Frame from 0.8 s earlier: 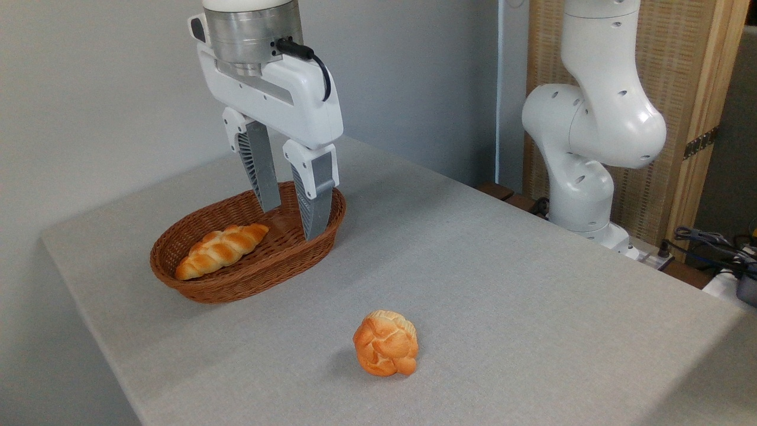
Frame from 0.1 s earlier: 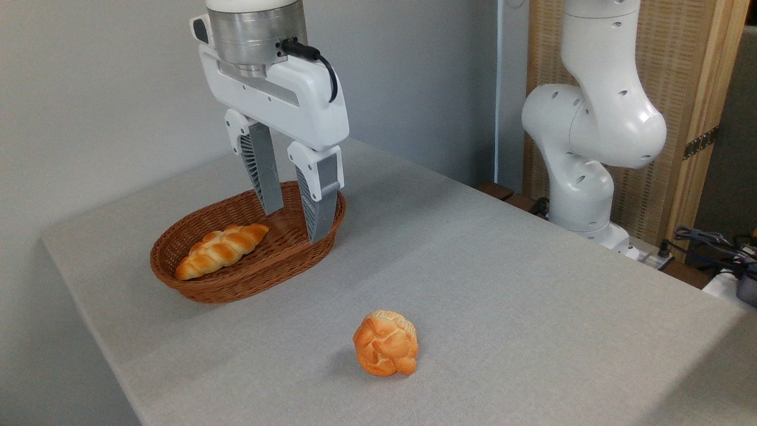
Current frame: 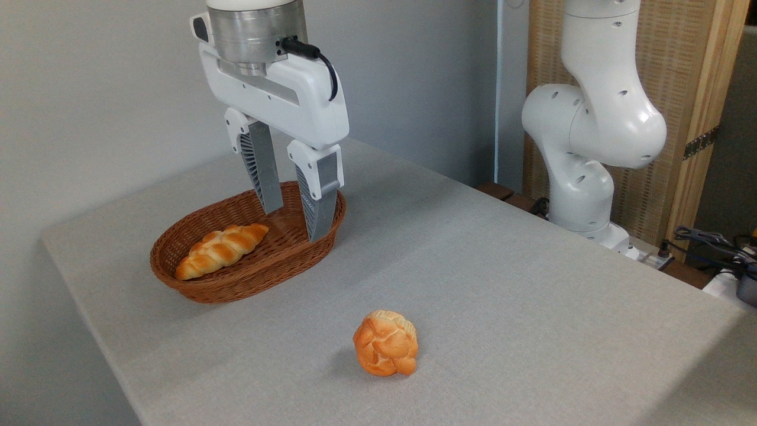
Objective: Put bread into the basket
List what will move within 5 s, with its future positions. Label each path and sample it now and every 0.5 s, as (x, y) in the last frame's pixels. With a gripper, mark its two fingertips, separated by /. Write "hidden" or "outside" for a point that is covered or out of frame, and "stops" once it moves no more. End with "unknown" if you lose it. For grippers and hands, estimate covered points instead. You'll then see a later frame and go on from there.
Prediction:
round golden bread roll: (386, 343) (386, 343) (386, 343) (386, 343) (388, 341) (392, 336) (390, 331) (355, 275) (302, 205) (279, 213) (280, 224)
white gripper with grey fingers: (274, 209)/(316, 240) (273, 207)/(316, 237) (300, 231)/(345, 262) (331, 271)/(373, 308) (360, 314)/(391, 357) (367, 318)/(392, 357) (371, 326)/(385, 347) (335, 268)/(347, 284) (284, 198)/(295, 212) (257, 188)/(271, 207) (251, 188)/(265, 209)

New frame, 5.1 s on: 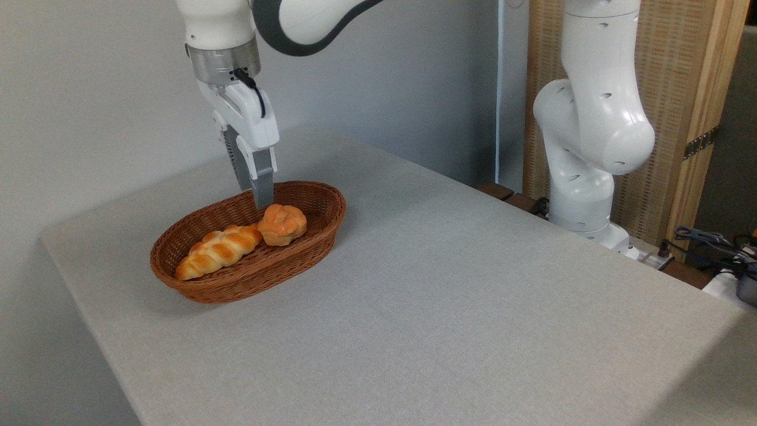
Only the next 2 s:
white gripper with grey fingers: (251, 188)/(265, 208) (260, 193)/(297, 218) (263, 195)/(308, 222) (261, 193)/(304, 220) (268, 190)/(311, 216)

